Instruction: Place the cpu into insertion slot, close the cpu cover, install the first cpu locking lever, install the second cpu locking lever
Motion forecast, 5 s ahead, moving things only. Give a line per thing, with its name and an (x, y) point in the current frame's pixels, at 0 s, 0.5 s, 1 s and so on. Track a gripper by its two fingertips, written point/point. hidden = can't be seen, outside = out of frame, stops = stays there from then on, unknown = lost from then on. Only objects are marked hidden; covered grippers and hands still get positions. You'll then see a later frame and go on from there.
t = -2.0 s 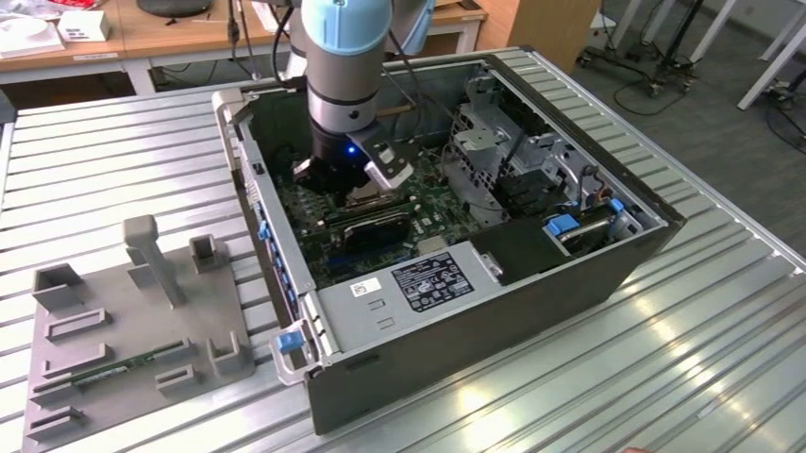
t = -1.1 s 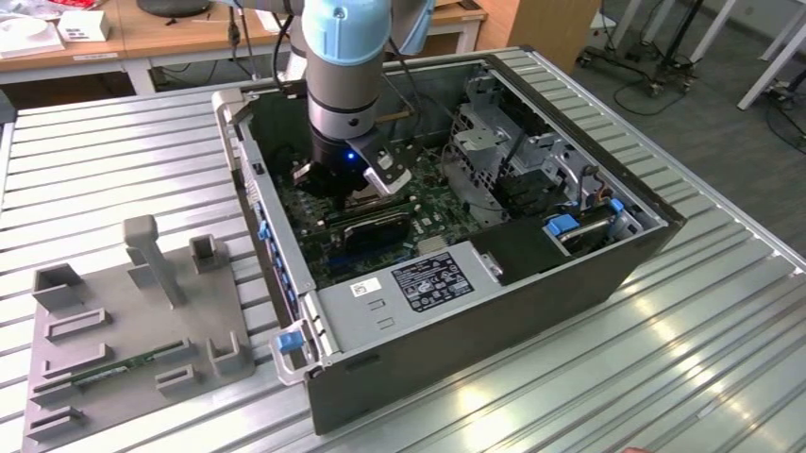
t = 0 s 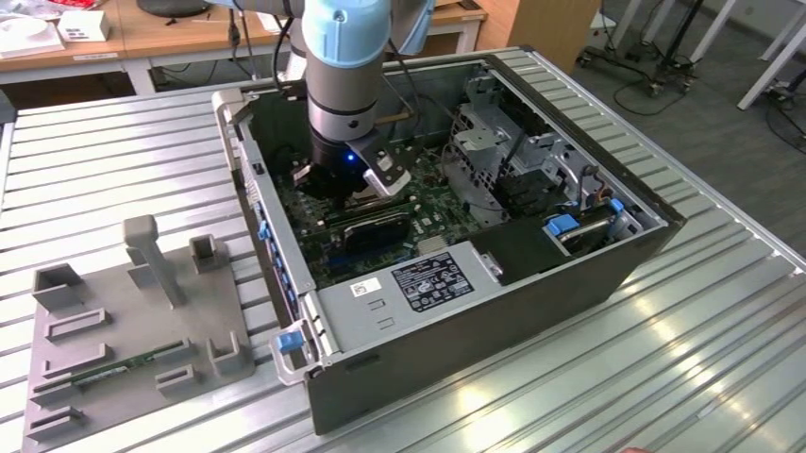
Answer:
gripper: (341, 208)/(341, 208) (341, 207)/(341, 207) (341, 202)/(341, 202) (341, 194)/(341, 194) (343, 194)/(342, 194) (344, 198)/(344, 198) (349, 196)/(349, 196) (360, 193)/(360, 193) (372, 190)/(372, 190) (372, 184)/(372, 184) (368, 178)/(368, 178)

